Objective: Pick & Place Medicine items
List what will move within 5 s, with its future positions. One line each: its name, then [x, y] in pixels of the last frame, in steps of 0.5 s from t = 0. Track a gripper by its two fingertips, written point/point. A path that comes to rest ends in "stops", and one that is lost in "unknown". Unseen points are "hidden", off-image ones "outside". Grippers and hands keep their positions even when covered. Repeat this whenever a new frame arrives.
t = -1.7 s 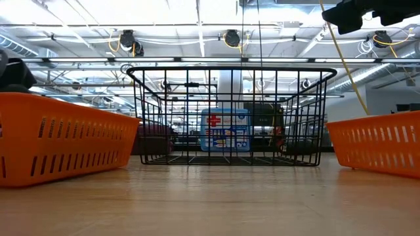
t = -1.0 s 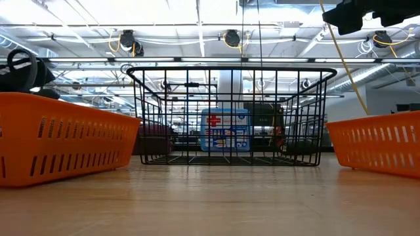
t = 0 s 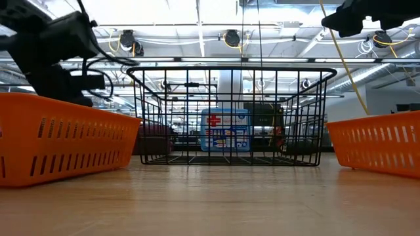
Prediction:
white medicine bottle: hidden hidden hidden hidden [129, 147] [134, 148] [139, 148] [142, 148] [142, 148] [139, 148] [136, 148]
robot's left gripper: [89, 140]/[94, 144] [99, 147]/[102, 150] [109, 144]/[111, 148] [110, 152]/[112, 156] [110, 152]/[111, 153] [135, 125]/[139, 123] [136, 143]/[147, 141] [133, 146]/[141, 145] [134, 145]/[140, 146] [141, 130]/[143, 130] [142, 131]/[143, 134]

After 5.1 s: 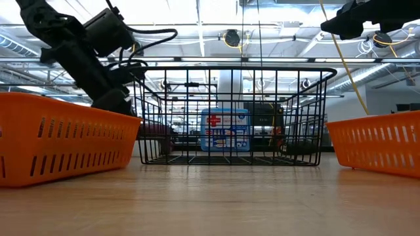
white medicine bottle: [135, 148] [137, 148] hidden [160, 43] [214, 16] [245, 9] [245, 6] hidden hidden hidden hidden
robot's left gripper: [145, 131]/[145, 135] [140, 159]/[138, 162] [126, 125]/[128, 124] [162, 51]/[164, 38] [234, 14]/outside [256, 21]/outside [259, 20]/outside outside outside outside outside
robot's right gripper: [347, 15]/[322, 27] [347, 15]/[322, 27] [347, 15]/[322, 27] [306, 17]/[292, 21] [264, 20]/[257, 14] [265, 10]/[256, 4] [264, 5]/[259, 2] [262, 20]/[259, 16] outside outside outside

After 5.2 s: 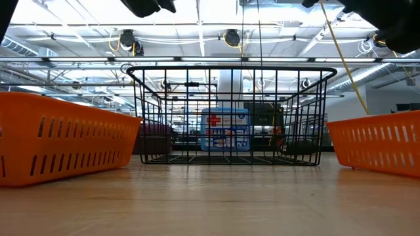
white medicine bottle: hidden hidden hidden hidden [236, 42] [235, 50] [237, 51] [310, 51] [401, 50] [418, 100] hidden
robot's left gripper: outside outside outside [247, 0]/outside [240, 56]/[243, 51] [239, 60]/[242, 56] [240, 60]/[243, 55] [226, 32]/[230, 20] [190, 28]/[194, 13] stops
robot's right gripper: outside outside outside outside [247, 6]/[245, 18] [226, 33]/[224, 44] [231, 47]/[229, 51] [261, 14]/[257, 21] outside/[379, 16] outside/[393, 87] outside/[396, 122]

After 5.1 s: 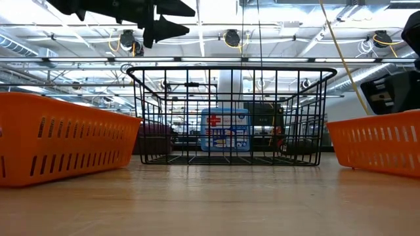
black fabric case: [301, 147] [301, 147] [301, 147] [301, 147] [299, 147] [297, 147] [286, 114] [272, 73] [252, 67] [236, 58] [236, 42]
robot's left gripper: [191, 30]/[195, 13] [191, 30]/[195, 14] [191, 31]/[195, 15] [191, 30]/[195, 15] [191, 29]/[195, 14] [191, 29]/[195, 14] [191, 29]/[195, 14] [192, 22]/[196, 6] [209, 17]/outside [231, 30]/[240, 12] [235, 44]/[245, 25]
robot's right gripper: outside/[392, 121] outside/[370, 26] [316, 57]/[310, 57] [302, 119]/[300, 118] [302, 143]/[299, 139] [303, 150]/[300, 147] [299, 139]/[298, 139] [278, 78]/[278, 78] [251, 52]/[251, 53] [244, 69]/[244, 68] [246, 42]/[246, 40]

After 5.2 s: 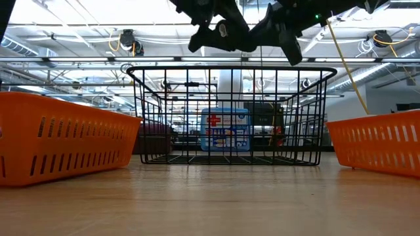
black fabric case: [236, 36] [230, 35] [155, 21] [82, 49] [43, 108] [33, 106] [38, 98] stops
orange plastic basket: [56, 138] [56, 138] [56, 138] [55, 138] [52, 138] [47, 136] [49, 140] stops
robot's left gripper: [236, 50]/[247, 31] [233, 39]/[236, 35] [173, 19]/[175, 14] [83, 63]/[87, 56] [54, 114]/[61, 105] [32, 130]/[67, 91] [101, 53]/[118, 1] [127, 74]/[131, 58] [126, 114]/[124, 130] [131, 140]/[131, 154] [131, 153]/[132, 163]
robot's right gripper: [245, 42]/[245, 40] [249, 33]/[251, 28] [285, 20]/[286, 21] [295, 22]/[294, 24] [295, 23]/[294, 24] [295, 23]/[294, 24] [296, 30]/[295, 30] [296, 29]/[295, 30] [294, 42]/[295, 41] stops

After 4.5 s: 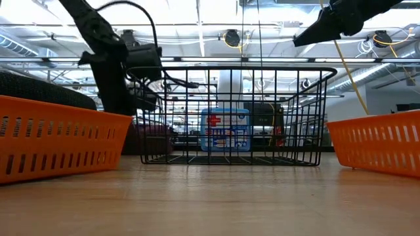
maroon cloth: [146, 138] [146, 139] [138, 138] [136, 96] [160, 61] [182, 44] [172, 40] [168, 39] [170, 41] stops
robot's left gripper: [131, 140]/[131, 154] [131, 153]/[132, 163] [117, 147]/[117, 148] [121, 77]/[121, 77] [146, 18]/[147, 17] outside outside outside outside outside outside
robot's right gripper: [294, 43]/[294, 42] [294, 44]/[294, 42] [294, 43]/[294, 42] [282, 25]/[282, 24] outside outside [198, 12]/outside outside outside outside outside

